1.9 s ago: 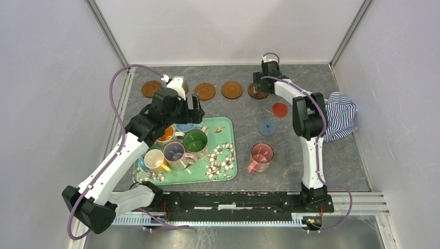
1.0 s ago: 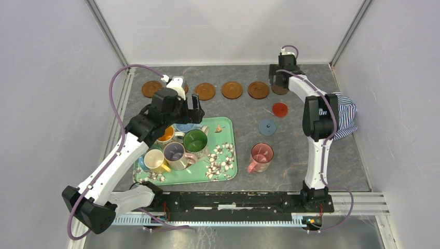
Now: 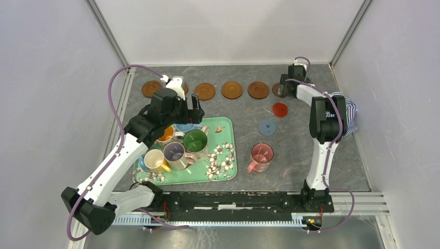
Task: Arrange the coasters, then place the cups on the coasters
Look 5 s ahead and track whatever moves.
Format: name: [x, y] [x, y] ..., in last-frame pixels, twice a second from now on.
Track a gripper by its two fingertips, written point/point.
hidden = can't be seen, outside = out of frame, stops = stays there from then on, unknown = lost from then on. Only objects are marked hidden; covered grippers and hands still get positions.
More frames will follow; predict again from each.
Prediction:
robot's left gripper: [184, 111]/[203, 113] [184, 111]/[203, 113] [183, 112]/[203, 113] [183, 112]/[203, 113] [183, 112]/[203, 113] [183, 112]/[203, 114] [183, 111]/[203, 113] [185, 112]/[205, 114] [180, 115]/[200, 117] [177, 120]/[197, 122] [177, 121]/[197, 123]
robot's right gripper: [285, 93]/[302, 95] [286, 91]/[303, 93] [287, 87]/[304, 90] [292, 87]/[308, 91] [287, 86]/[304, 90] [289, 90]/[305, 93] [289, 85]/[306, 88] [281, 110]/[300, 113] [274, 113]/[292, 114] [272, 111]/[290, 112] [272, 110]/[288, 111]

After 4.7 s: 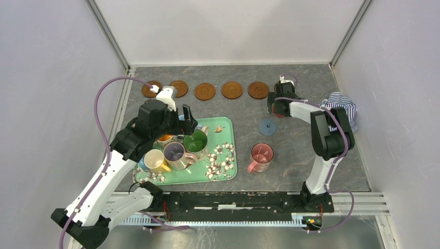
red coaster: [279, 111] [284, 109] [288, 107] [294, 101] [299, 95] [305, 89] stops
blue and white striped cloth: [336, 117] [336, 117] [336, 117] [336, 117] [336, 117] [336, 117] [337, 123] [338, 129] [339, 135] [340, 140] [341, 146]
robot's left gripper: [177, 121]/[197, 122] [177, 121]/[197, 123] [178, 121]/[197, 123] [178, 121]/[198, 123] [180, 119]/[200, 121] [181, 117]/[201, 119] [181, 118]/[201, 119] [182, 118]/[202, 120] [183, 116]/[202, 118] [185, 119]/[204, 122] [186, 120]/[204, 123]
robot's right gripper: [272, 111]/[289, 112] [274, 109]/[290, 111] [283, 105]/[298, 109] [296, 97]/[311, 102] [301, 89]/[315, 94] [298, 88]/[312, 93] [294, 85]/[310, 90] [295, 81]/[311, 86] [315, 96]/[332, 105] [324, 128]/[338, 141] [315, 117]/[333, 128]

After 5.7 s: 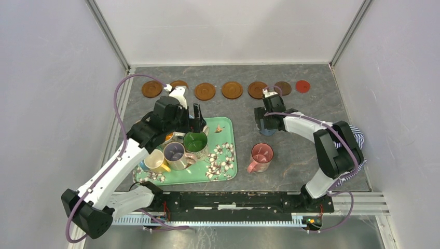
blue coaster: [267, 127] [267, 127] [267, 127] [276, 125] [295, 120] [308, 115] [310, 114] [310, 114] [310, 114] [311, 113] [316, 104]
robot's right gripper: [260, 126]/[278, 124] [259, 127]/[277, 124] [260, 127]/[277, 125] [269, 123]/[285, 123] [288, 117]/[304, 121] [304, 108]/[320, 114] [315, 100]/[330, 107] [305, 109]/[322, 116] [301, 115]/[318, 121] [303, 114]/[318, 120] [309, 106]/[323, 112]

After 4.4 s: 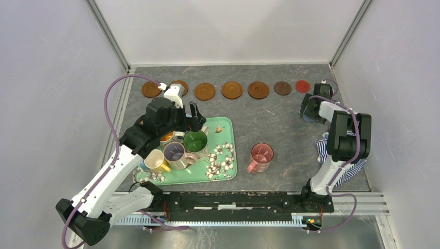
blue coaster: [310, 114] [315, 106] [319, 97] [322, 91] [325, 88] [326, 87] [326, 87] hidden [326, 87] stops
robot's left gripper: [186, 118]/[205, 119] [186, 118]/[205, 120] [185, 118]/[204, 119] [184, 117]/[203, 119] [184, 117]/[203, 119] [184, 118]/[204, 119] [185, 118]/[204, 120] [184, 117]/[203, 119] [196, 123]/[214, 128] [227, 149]/[245, 160] [242, 157]/[259, 170]
robot's right gripper: [303, 115]/[318, 121] [308, 107]/[322, 114] [314, 96]/[327, 102] [316, 90]/[330, 97] [319, 87]/[333, 94] [318, 85]/[333, 92] [317, 88]/[332, 96] [310, 95]/[326, 103] [291, 104]/[309, 110] [285, 111]/[303, 116] [286, 110]/[305, 115]

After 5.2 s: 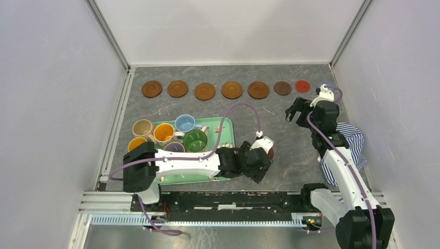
pink mug: [261, 158] [261, 158] [261, 158] [259, 152] [247, 137] [217, 103] [175, 79] [156, 79] [149, 75] [147, 77] [146, 79]
robot's left gripper: [247, 161]/[262, 173] [246, 163]/[258, 171] [247, 164]/[255, 171] [250, 165]/[254, 167] [247, 152]/[251, 155] [221, 117]/[226, 118] [176, 91]/[181, 91] [161, 93]/[164, 92] [153, 85]/[157, 84] [151, 89]/[155, 87] [150, 89]/[153, 87]
robot's right gripper: [287, 111]/[305, 115] [286, 111]/[305, 116] [286, 112]/[304, 116] [286, 112]/[304, 116] [285, 112]/[304, 116] [283, 113]/[301, 116] [281, 113]/[299, 116] [279, 114]/[297, 117] [277, 115]/[295, 117] stops

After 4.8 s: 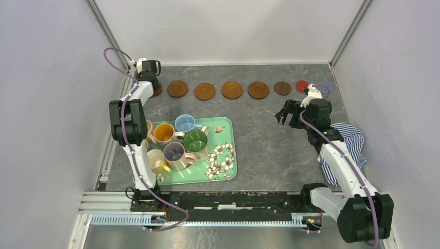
robot's left gripper: [149, 89]/[153, 87] [150, 89]/[154, 87] [147, 89]/[155, 85] [143, 88]/[157, 80] [150, 85]/[167, 78] [164, 97]/[182, 90] [179, 116]/[198, 111] [178, 130]/[197, 125] [176, 138]/[195, 132] [175, 136]/[194, 130] [175, 133]/[194, 127]
robot's right gripper: [276, 115]/[294, 117] [276, 115]/[293, 117] [275, 115]/[293, 117] [275, 115]/[292, 117] [272, 116]/[289, 117] [266, 117]/[283, 116] [255, 122]/[272, 117] [250, 125]/[266, 119] [229, 125]/[243, 115] [201, 113]/[214, 101] [200, 124]/[212, 111]

